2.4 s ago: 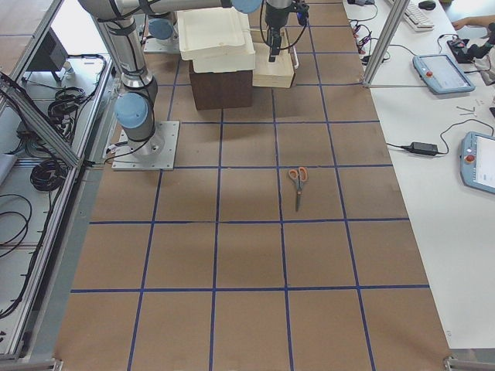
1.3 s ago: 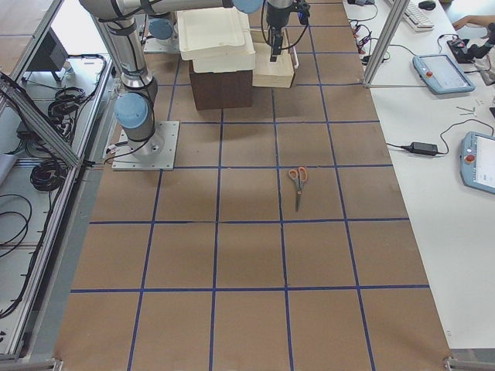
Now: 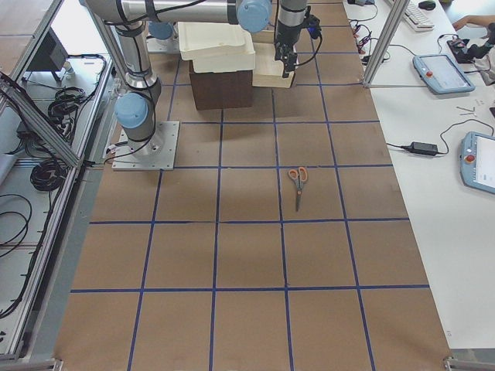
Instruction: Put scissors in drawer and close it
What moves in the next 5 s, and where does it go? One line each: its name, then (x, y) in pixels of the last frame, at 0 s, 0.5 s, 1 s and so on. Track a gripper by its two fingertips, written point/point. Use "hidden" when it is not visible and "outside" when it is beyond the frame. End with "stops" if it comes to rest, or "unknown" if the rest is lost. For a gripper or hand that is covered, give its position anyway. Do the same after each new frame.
orange-handled scissors: (298, 184) (298, 184) (298, 184) (298, 184) (298, 184) (298, 184) (298, 184) (297, 184) (297, 185) (301, 147) (305, 109)
robot's right gripper: (278, 60)/(285, 76) (280, 78)/(292, 94) (282, 111)/(300, 124) (288, 144)/(310, 152) (290, 173)/(314, 176) (290, 186)/(312, 187) (285, 187)/(306, 187) (287, 188)/(306, 188) (294, 190)/(301, 189) (302, 177)/(309, 177) (307, 125)/(314, 124)

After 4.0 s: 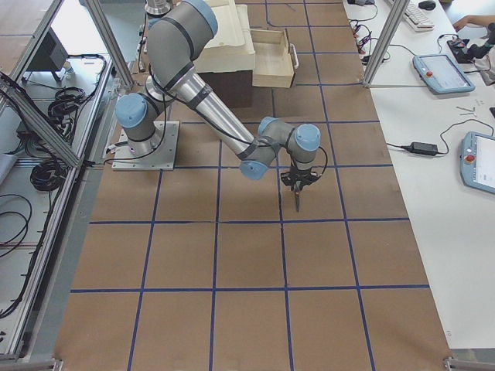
orange-handled scissors: (297, 185) (301, 147) (305, 109) (297, 74) (286, 55) (278, 49) (275, 49) (272, 52) (271, 54) stops
robot's right gripper: (294, 190)/(301, 189) (302, 177)/(309, 177) (307, 125)/(314, 124) (295, 75)/(302, 73) (280, 53)/(287, 52) (274, 50)/(281, 49) (270, 50)/(276, 49) (268, 53)/(274, 53) (269, 58)/(274, 58) stops

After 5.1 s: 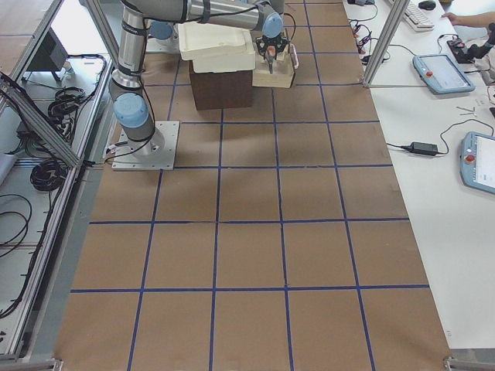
robot's right gripper: (266, 59)/(275, 59) (270, 49)/(287, 51) (278, 47)/(296, 55) (276, 46)/(288, 59) (277, 32)/(281, 49) (272, 37)/(274, 52) (270, 46)/(272, 62) (266, 48)/(267, 64) (261, 48)/(262, 63) (265, 44)/(266, 58) (276, 40)/(276, 55)

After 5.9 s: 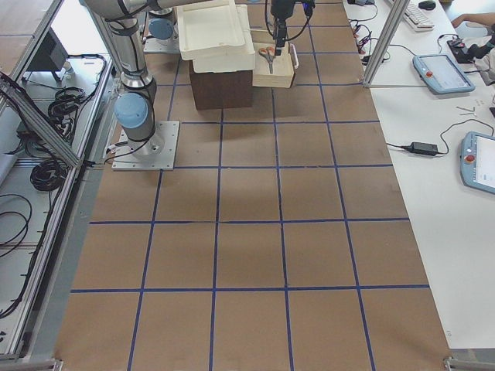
wooden drawer with white handle: (273, 59) (273, 59) (273, 59) (273, 59) (272, 58) (272, 58) (269, 57) (263, 57) (256, 57) (250, 57) (244, 57)
robot's left gripper: outside/(275, 4) (291, 2)/(292, 8) (299, 15)/(301, 21) (297, 25)/(301, 30) (288, 30)/(293, 35) (283, 31)/(287, 36) (277, 32)/(283, 36) (273, 30)/(278, 35) (266, 29)/(271, 33) (261, 29)/(266, 34) (253, 30)/(258, 35)

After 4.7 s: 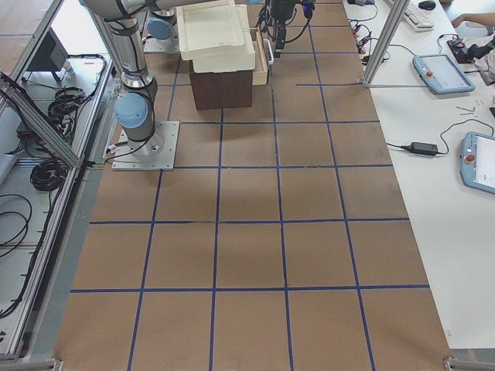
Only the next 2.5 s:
wooden drawer with white handle: (247, 57) (243, 58) (238, 58) stops
robot's left gripper: (258, 29)/(264, 34) (250, 29)/(255, 35) (246, 29)/(250, 35) (259, 29)/(263, 35) (277, 10)/(279, 18) outside

